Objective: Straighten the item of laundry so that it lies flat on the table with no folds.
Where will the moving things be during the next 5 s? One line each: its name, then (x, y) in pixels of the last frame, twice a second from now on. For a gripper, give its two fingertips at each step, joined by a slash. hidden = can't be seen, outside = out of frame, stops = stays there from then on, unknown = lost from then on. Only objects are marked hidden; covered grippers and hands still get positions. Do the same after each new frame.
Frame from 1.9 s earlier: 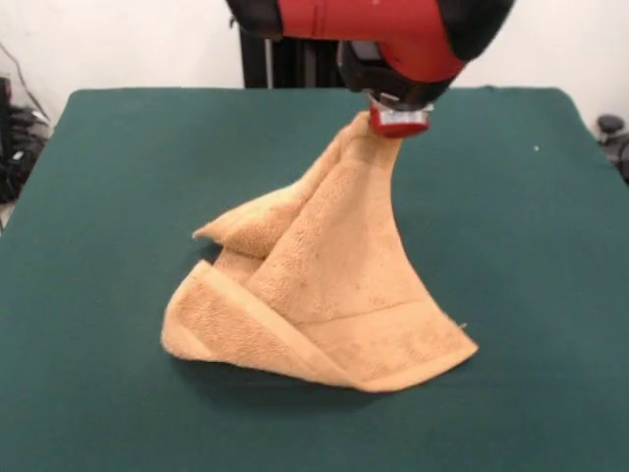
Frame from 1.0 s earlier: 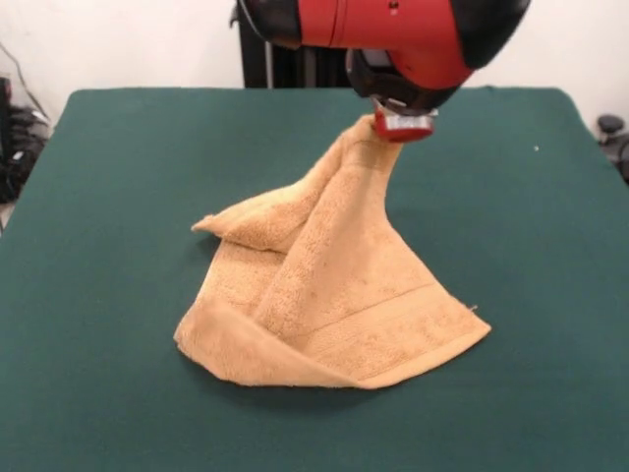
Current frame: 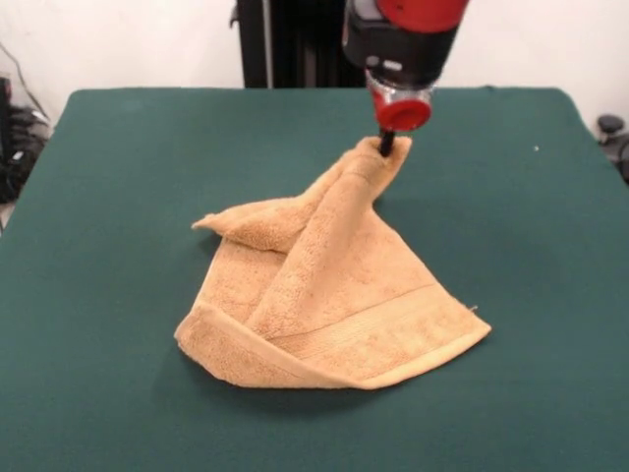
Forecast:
orange towel: (324, 281) (329, 275) (337, 265) (332, 270) stops
robot gripper: (384, 154)/(383, 149) (388, 133)/(388, 128) (395, 126)/(395, 121) (403, 129)/(393, 101) (390, 126)/(384, 99) (352, 152)/(351, 121) (326, 228)/(326, 188) (326, 275)/(326, 231) (337, 278)/(337, 237) (353, 281)/(351, 240) (372, 308)/(368, 264)

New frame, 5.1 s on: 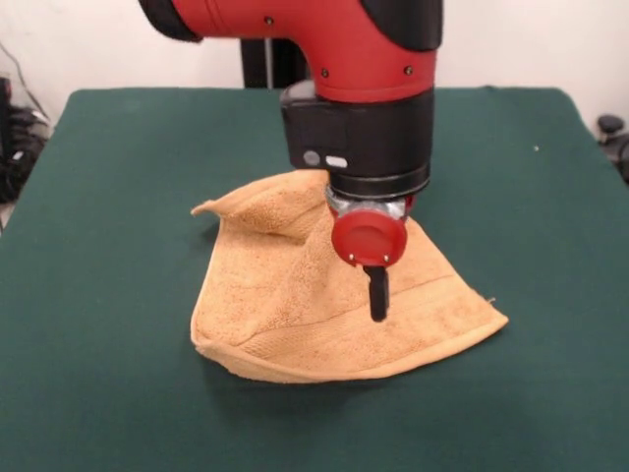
orange towel: (332, 270) (332, 270) (332, 270) (331, 271) (331, 273) (331, 284) (334, 305) (344, 329) (350, 340) stops
robot gripper: (378, 320)/(374, 274) (407, 316)/(400, 273) (444, 290)/(433, 255) (440, 294)/(433, 271) (439, 298)/(437, 290) (439, 319)/(439, 310) (446, 360)/(450, 350) (466, 402)/(472, 392) (488, 414)/(494, 403) (510, 387)/(514, 377) (534, 310)/(536, 301)

